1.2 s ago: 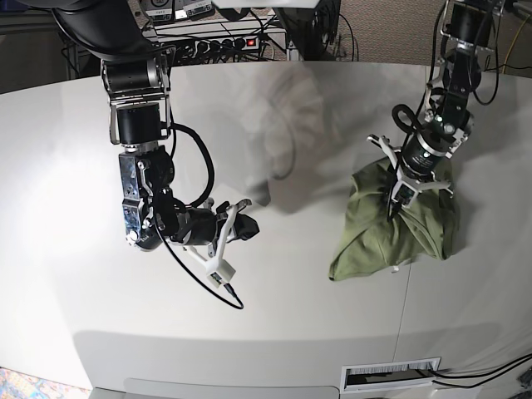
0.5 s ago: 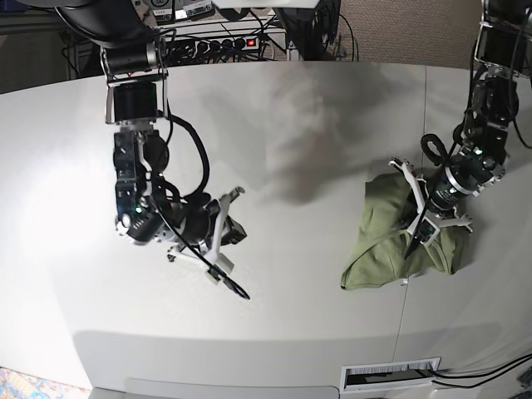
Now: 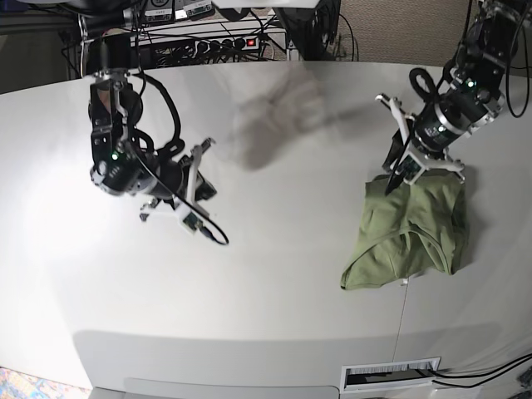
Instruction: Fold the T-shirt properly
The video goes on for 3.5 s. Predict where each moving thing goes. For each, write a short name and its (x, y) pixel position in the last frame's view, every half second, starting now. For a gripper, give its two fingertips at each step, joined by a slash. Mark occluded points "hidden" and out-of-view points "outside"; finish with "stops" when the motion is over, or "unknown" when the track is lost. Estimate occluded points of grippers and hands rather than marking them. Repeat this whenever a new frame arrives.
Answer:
robot's left gripper: (387, 173)/(386, 173) (430, 117)/(429, 117) (427, 38)/(426, 37) outside outside (404, 1)/(404, 2) (381, 0)/(380, 1) (351, 6)/(350, 6)
robot's right gripper: (206, 186)/(205, 187) (177, 139)/(176, 139) (157, 62)/(156, 62) outside outside outside outside outside

